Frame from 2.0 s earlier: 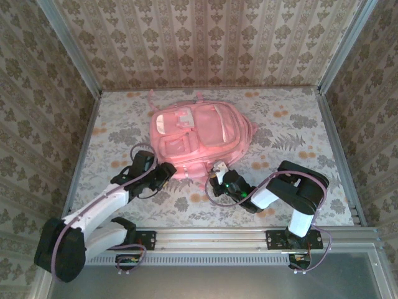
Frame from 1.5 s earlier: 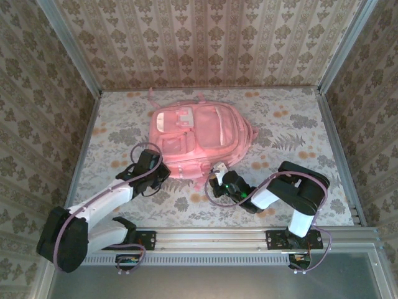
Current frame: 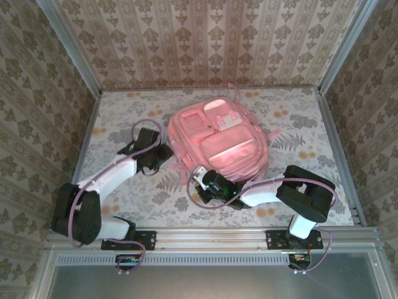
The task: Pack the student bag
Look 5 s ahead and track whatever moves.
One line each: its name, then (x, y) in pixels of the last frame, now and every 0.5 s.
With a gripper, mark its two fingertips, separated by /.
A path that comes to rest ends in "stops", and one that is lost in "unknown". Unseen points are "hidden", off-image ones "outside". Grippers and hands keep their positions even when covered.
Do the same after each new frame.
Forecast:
robot's left gripper: (162, 160)/(170, 153) (180, 167)/(185, 162) (186, 166)/(190, 161) (184, 161)/(189, 158) (187, 166)/(192, 163) (191, 166)/(194, 164) (194, 162)/(194, 161) (193, 162)/(193, 161) (188, 163)/(188, 162) stops
robot's right gripper: (197, 185)/(198, 185) (196, 184)/(196, 184) (196, 184)/(196, 184) (196, 183)/(196, 183) (196, 183)/(196, 183) (197, 183)/(197, 183) (204, 182)/(204, 182) (208, 183)/(208, 183) (210, 183)/(210, 183) (205, 192)/(205, 192) (199, 194)/(205, 191)

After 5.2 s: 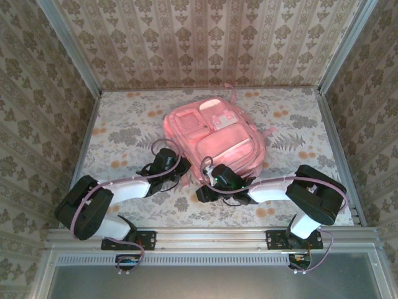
pink backpack: (215, 139) (214, 140) (212, 141) (210, 142) (209, 135) stops
robot's left gripper: (189, 163)/(190, 163) (189, 164)/(189, 163) (187, 164)/(187, 164) (184, 165)/(184, 164) (173, 152)/(180, 147) (174, 169)/(181, 162) (182, 160)/(186, 156) (186, 163)/(189, 160) (187, 163)/(187, 162) (184, 162)/(184, 162) (184, 162)/(184, 162)
robot's right gripper: (198, 193)/(205, 190) (205, 190)/(205, 190) (210, 191)/(211, 191) (217, 193)/(218, 193) (204, 184)/(204, 184) (193, 180)/(193, 180) (192, 181)/(193, 181) (192, 181)/(193, 181) (192, 181)/(193, 181) (195, 182)/(195, 182) (203, 184)/(203, 184)

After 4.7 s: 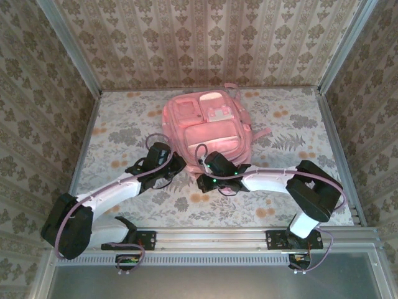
robot's left gripper: (184, 162)/(184, 162) (183, 163)/(184, 163) (181, 161)/(182, 161) (161, 154)/(166, 150) (172, 170)/(177, 164) (176, 166)/(180, 162) (174, 162)/(178, 157) (178, 162)/(179, 161) (175, 161)/(175, 161) stops
robot's right gripper: (199, 183)/(199, 183) (207, 185)/(207, 184) (215, 186)/(215, 186) (188, 179)/(189, 179) (187, 179)/(187, 178) (188, 180)/(188, 180) (188, 180)/(188, 179) (188, 180)/(188, 180) (193, 181)/(193, 181) (201, 181)/(201, 181) (210, 180)/(210, 180)

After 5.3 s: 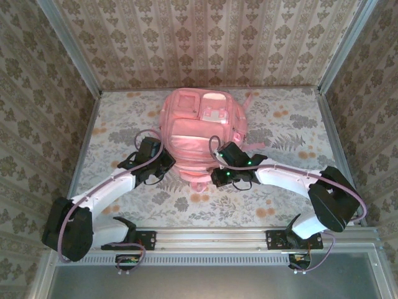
pink backpack: (202, 134) (202, 134) (199, 134) (194, 134) stops
robot's left gripper: (172, 161)/(173, 161) (172, 161)/(172, 161) (167, 161)/(167, 160) (149, 154)/(154, 148) (162, 178)/(167, 172) (164, 183)/(168, 176) (166, 179)/(170, 173) (169, 176)/(169, 176) (168, 175)/(168, 175) (167, 174)/(167, 174) (165, 174)/(165, 174)
robot's right gripper: (214, 179)/(214, 179) (216, 177)/(216, 177) (215, 178)/(215, 178) (192, 174)/(193, 174) (191, 174)/(192, 174) (191, 174)/(191, 174) (191, 174)/(191, 174) (192, 175)/(193, 175) (198, 175)/(198, 175) (206, 176)/(206, 176) (218, 176)/(219, 176)

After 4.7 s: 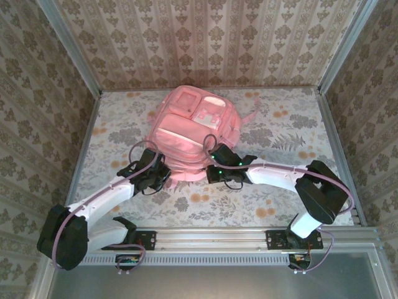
pink backpack: (193, 133) (193, 133) (193, 133) (192, 133) (192, 133) (192, 133) (193, 133) (195, 133) (195, 133) (198, 135) (206, 138)
robot's right gripper: (210, 174)/(210, 174) (211, 177)/(213, 177) (204, 169)/(212, 167) (198, 170)/(206, 168) (198, 171)/(201, 170) (200, 172)/(200, 172) (206, 169)/(207, 169) (212, 167)/(212, 167) (224, 163)/(224, 163) (231, 158)/(231, 158) (236, 154)/(236, 154)

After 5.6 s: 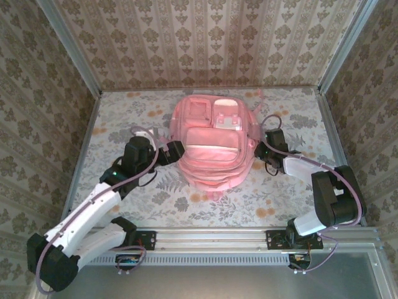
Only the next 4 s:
robot's left gripper: (163, 150)/(181, 145) (146, 128)/(169, 127) (115, 146)/(137, 141) (115, 146)/(137, 143) (119, 144)/(140, 143) (125, 140)/(145, 141) stops
robot's right gripper: (259, 150)/(262, 151) (257, 130)/(277, 137) (266, 131)/(290, 130) (277, 141)/(300, 145) (274, 147)/(295, 150) (267, 139)/(289, 140) (264, 138)/(285, 137) stops

